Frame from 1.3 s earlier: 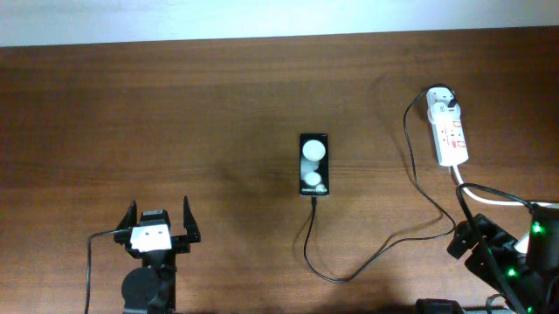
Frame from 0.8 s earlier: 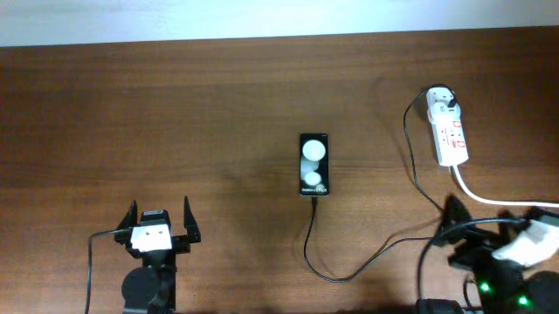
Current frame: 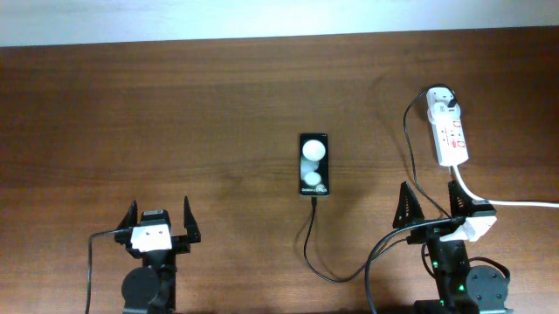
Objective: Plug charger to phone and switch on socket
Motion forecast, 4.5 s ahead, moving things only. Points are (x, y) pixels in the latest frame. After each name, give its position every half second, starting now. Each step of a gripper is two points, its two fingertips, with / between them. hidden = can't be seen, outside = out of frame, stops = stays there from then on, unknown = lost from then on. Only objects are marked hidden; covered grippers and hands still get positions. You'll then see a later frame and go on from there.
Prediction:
robot's right gripper: (406, 183)/(451, 181) (409, 179)/(453, 179) (402, 181)/(445, 182) (396, 188)/(441, 187) stops

